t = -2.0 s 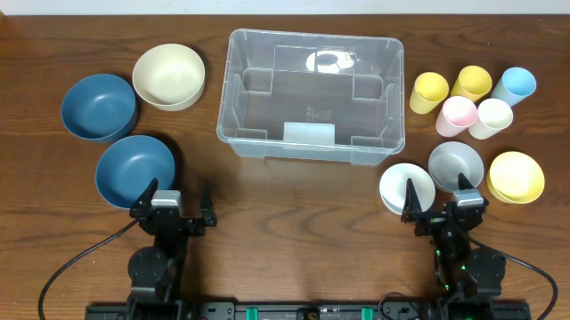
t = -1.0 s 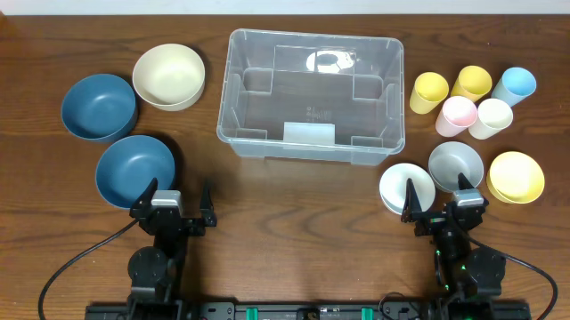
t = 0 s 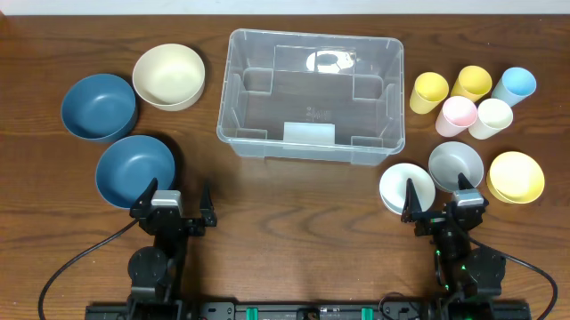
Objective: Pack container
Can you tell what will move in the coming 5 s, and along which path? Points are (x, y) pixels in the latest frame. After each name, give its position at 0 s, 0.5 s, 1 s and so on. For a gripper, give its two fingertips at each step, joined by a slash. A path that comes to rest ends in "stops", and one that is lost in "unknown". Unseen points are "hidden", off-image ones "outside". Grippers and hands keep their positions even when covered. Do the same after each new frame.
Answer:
robot's right gripper: (410, 180)/(458, 176) (410, 180)/(458, 176) (410, 180)/(458, 176) (410, 180)/(458, 176) (410, 180)/(458, 176) (410, 180)/(458, 176) (419, 173)/(468, 170) (382, 186)/(419, 186) (424, 205)/(456, 231) (424, 196)/(447, 219) (413, 194)/(432, 211)

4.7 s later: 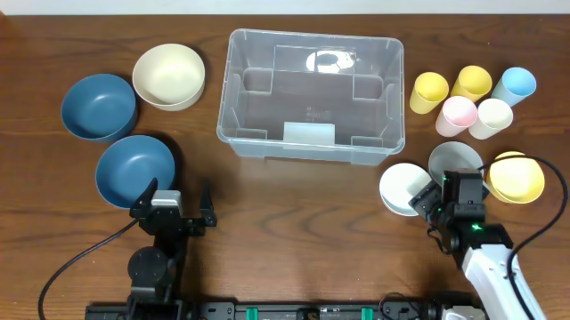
small white bowl: (407, 189) (405, 191) (400, 196) (378, 205) (360, 161) (346, 104) (343, 86) (355, 84) stops
robot's right gripper: (421, 192)/(442, 213) (416, 199)/(425, 209) (415, 212)/(415, 212) (393, 216)/(393, 216) (391, 169)/(391, 169) (372, 92)/(372, 92) (365, 78)/(365, 78) (381, 85)/(381, 85) (367, 79)/(381, 78) (334, 67)/(358, 63) (456, 106)/(483, 120)

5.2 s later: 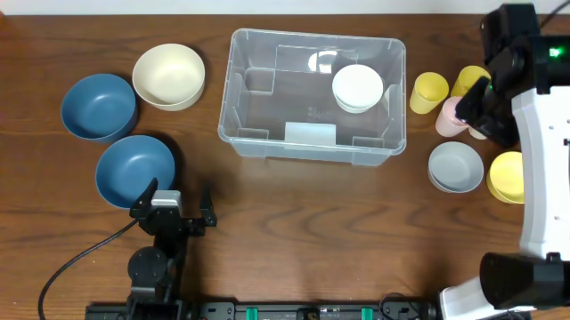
small grey bowl: (456, 167) (456, 167) (456, 159) (463, 154) (466, 152) (467, 152) (461, 157) (457, 159) (465, 137) (432, 87) (373, 46)
robot's right gripper: (475, 125)/(498, 141) (458, 173)/(474, 190) (447, 189)/(458, 203) (445, 173)/(458, 186) (463, 169)/(477, 185) (473, 171)/(484, 187) (472, 177)/(474, 179) (466, 183)/(466, 183) (498, 153)/(498, 153) (460, 74)/(460, 74) (399, 46)/(399, 46)

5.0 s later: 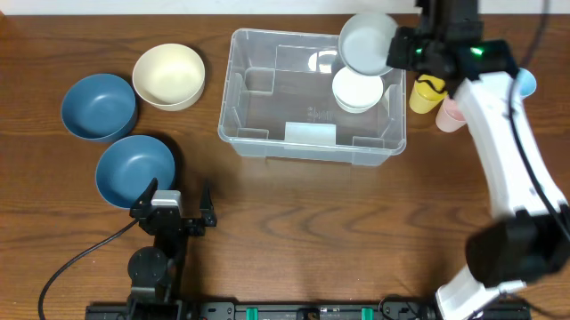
small white bowl: (357, 88) (357, 88) (365, 89) (366, 89) (366, 89) (366, 89) (366, 89) (366, 89) (366, 89) (364, 91) (355, 103)
small grey bowl: (369, 44) (360, 64) (365, 84) (366, 86) (366, 86) (366, 86) (366, 86) (366, 86) (366, 86) (364, 89) (356, 100)
small yellow bowl: hidden (517, 178) (517, 178) (517, 178) (517, 178) (517, 178) (517, 178) (517, 178) (501, 176) (462, 158) (448, 120)
clear plastic container: (313, 96) (313, 96) (323, 97) (325, 97) (325, 97) (325, 97) (325, 97) (325, 97) (325, 97) (322, 98) (310, 100)
robot's right gripper: (396, 49)/(396, 49) (383, 66)/(383, 66) (362, 73)/(392, 77) (340, 73)/(385, 72) (491, 125)/(531, 156) (515, 173)/(535, 208) (522, 173)/(535, 205) (511, 182)/(524, 210) (507, 201)/(507, 202) (461, 180)/(461, 180) (475, 131)/(475, 131)

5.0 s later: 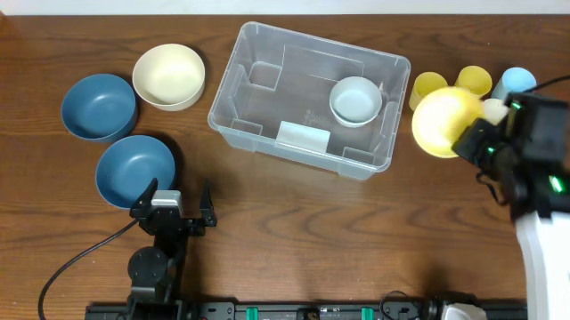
small yellow bowl: (449, 122) (436, 100) (352, 100) (354, 84) (354, 93) (357, 97) (357, 98) stops
robot's right gripper: (472, 133)/(472, 133) (449, 105)/(449, 105) (374, 99)/(374, 99) (379, 85)/(379, 85) (378, 94)/(378, 94) (382, 94)/(384, 94) (382, 94)/(384, 94) (379, 93)/(386, 93) (372, 100)/(388, 100) (358, 95)/(377, 93) (322, 148)/(339, 143)

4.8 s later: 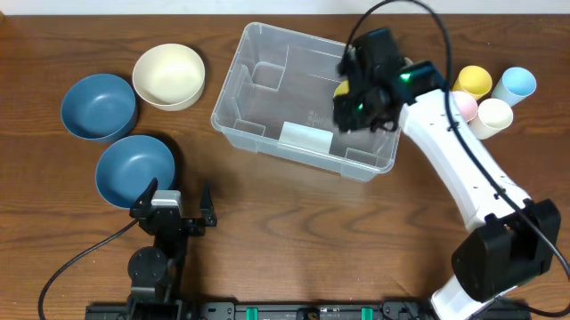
small yellow bowl: (359, 101) (359, 101) (359, 101) (359, 101) (360, 101) (361, 93) (361, 84) stops
clear plastic container: (313, 101) (313, 101) (313, 101) (313, 101) (313, 101) (317, 97) (320, 93) stops
robot's right gripper: (332, 124)/(350, 121) (311, 170)/(326, 163) (321, 188)/(336, 181) (340, 186)/(355, 180) (353, 182)/(369, 177) (361, 165)/(376, 161) (363, 155)/(376, 152) (401, 111)/(441, 114) (497, 106)/(524, 128) (519, 117)/(538, 136) (507, 118)/(524, 134)

